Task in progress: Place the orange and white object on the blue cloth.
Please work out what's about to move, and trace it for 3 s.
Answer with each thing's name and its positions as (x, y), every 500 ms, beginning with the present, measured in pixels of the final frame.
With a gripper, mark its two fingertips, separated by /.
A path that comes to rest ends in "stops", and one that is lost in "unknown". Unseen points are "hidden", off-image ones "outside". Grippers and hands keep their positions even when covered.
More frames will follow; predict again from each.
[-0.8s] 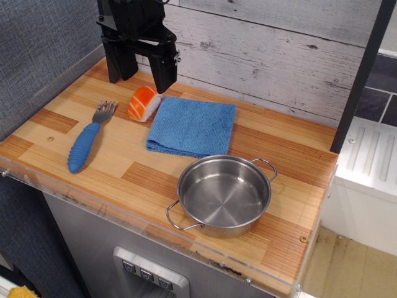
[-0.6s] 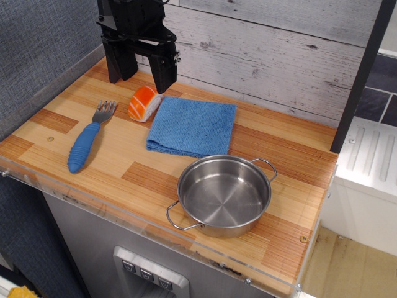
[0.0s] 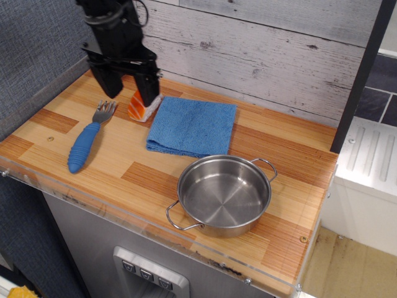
orange and white salmon sushi: (145, 104) (146, 103) (150, 101) (155, 99) (187, 111) (219, 123) (220, 123)
black robot gripper: (114, 96)/(148, 105) (124, 89)/(156, 97) (135, 89)/(162, 97) (145, 89)/(168, 96) (177, 96)/(201, 105) (203, 98)/(231, 109) (190, 71)/(222, 83)

